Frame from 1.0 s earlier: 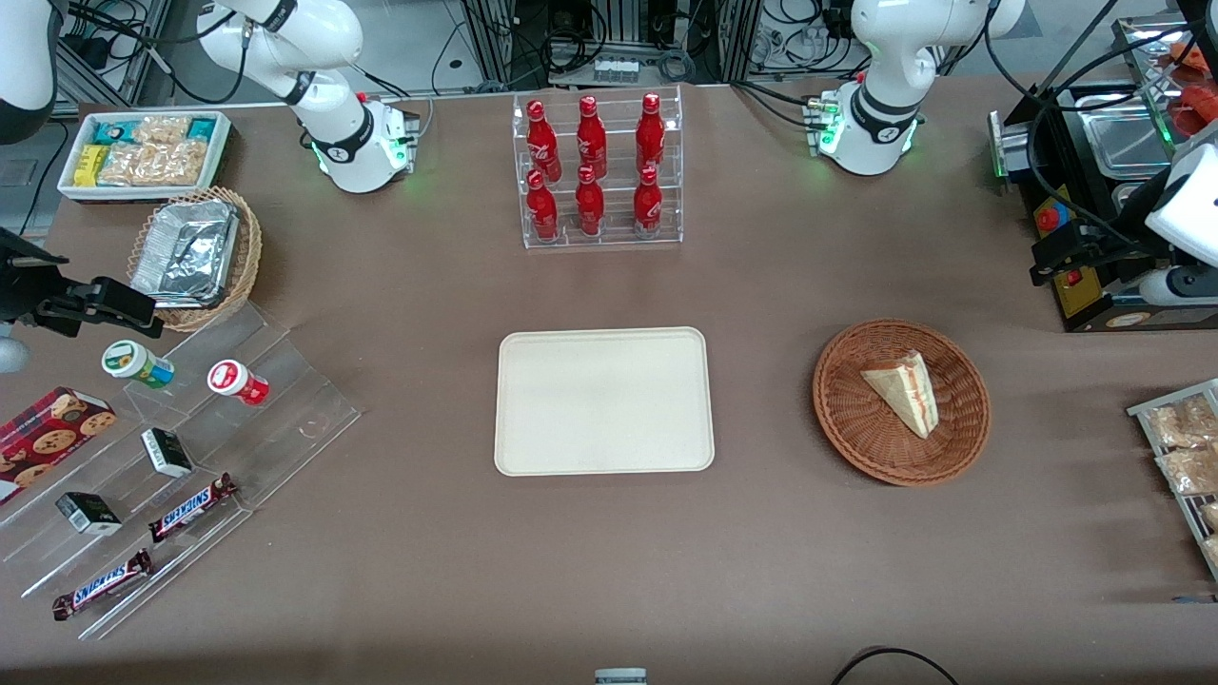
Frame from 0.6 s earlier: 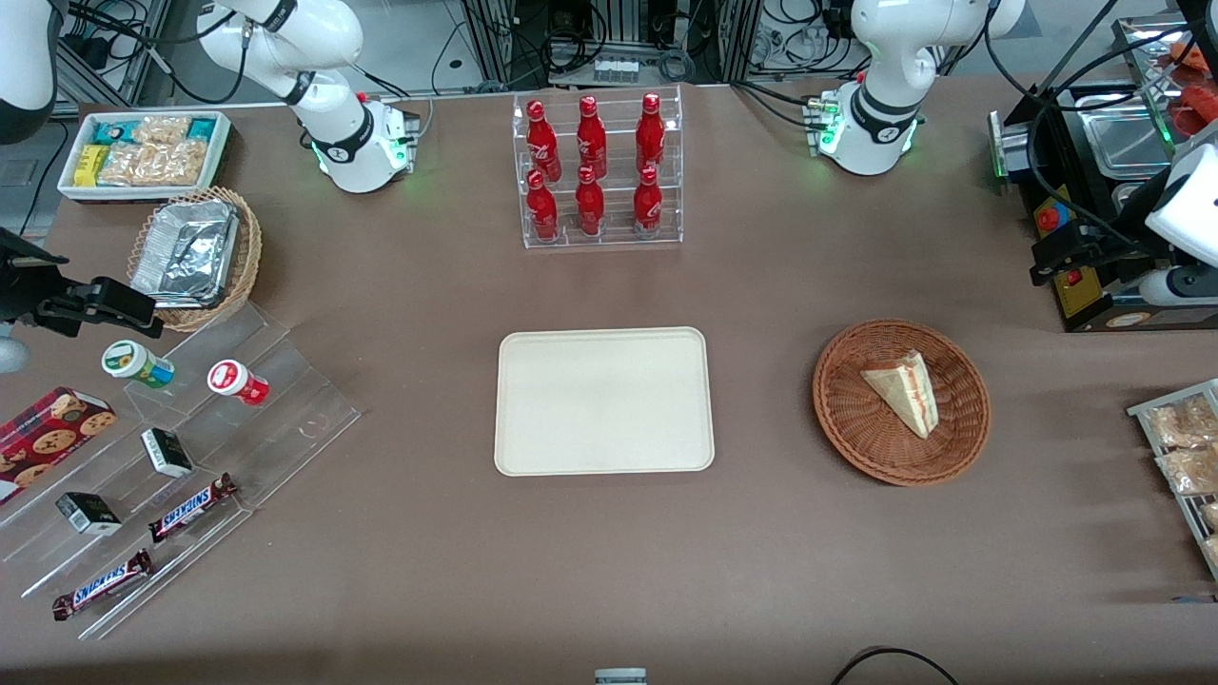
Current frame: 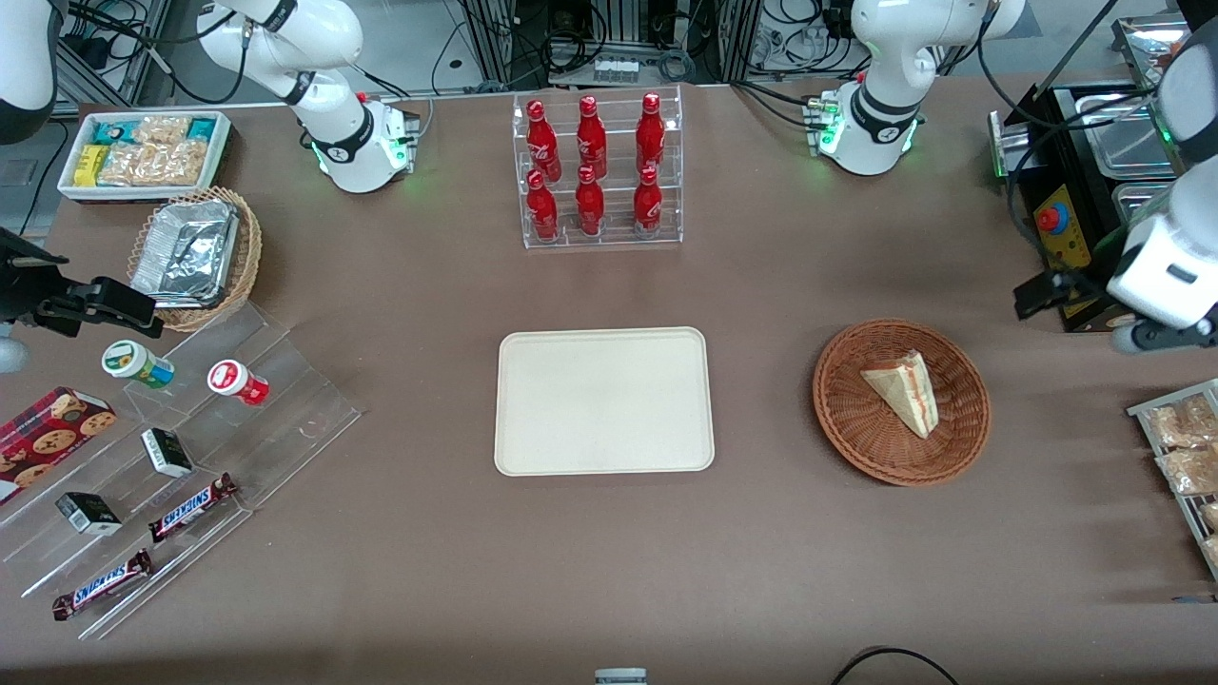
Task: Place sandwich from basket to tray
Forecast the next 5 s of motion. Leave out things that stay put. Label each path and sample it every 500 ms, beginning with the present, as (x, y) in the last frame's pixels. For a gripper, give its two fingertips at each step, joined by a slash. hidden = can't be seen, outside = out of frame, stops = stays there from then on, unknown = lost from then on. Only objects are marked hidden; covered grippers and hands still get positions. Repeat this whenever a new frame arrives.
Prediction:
triangular sandwich: (906, 390) (906, 390) (906, 390) (906, 390) (906, 390) (906, 390) (906, 393) (898, 383) (828, 377) (729, 378) (672, 391)
gripper: (1022, 312)/(1097, 301) (963, 349)/(1027, 334) (924, 365)/(976, 346) (910, 374)/(958, 352) (898, 379)/(945, 358) (894, 389)/(930, 370) (903, 387)/(915, 379) (907, 369)/(915, 365) (830, 360)/(840, 358) (726, 355)/(735, 355) (673, 372)/(682, 373)

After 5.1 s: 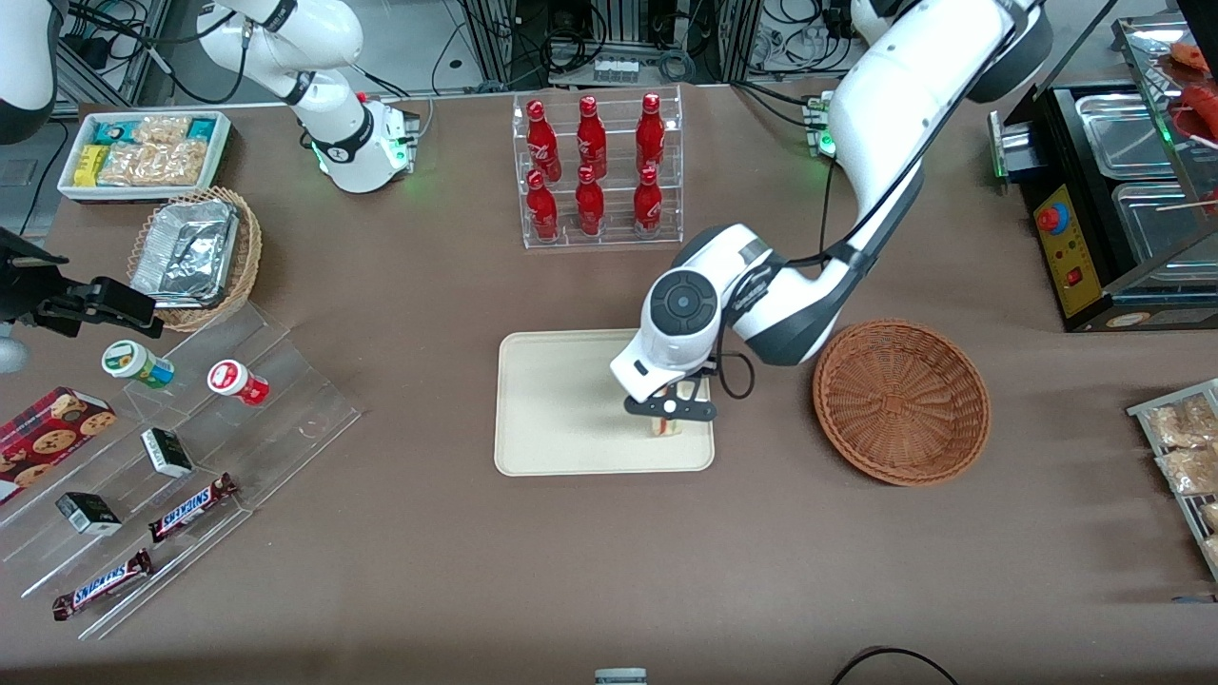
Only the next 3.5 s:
gripper: (668, 376)/(676, 377) (651, 389)/(659, 390) (637, 387)/(666, 391) (625, 393)/(678, 399) (661, 419)/(720, 419) (773, 443)/(837, 429) (871, 437)/(937, 416) (965, 360)/(1039, 342)

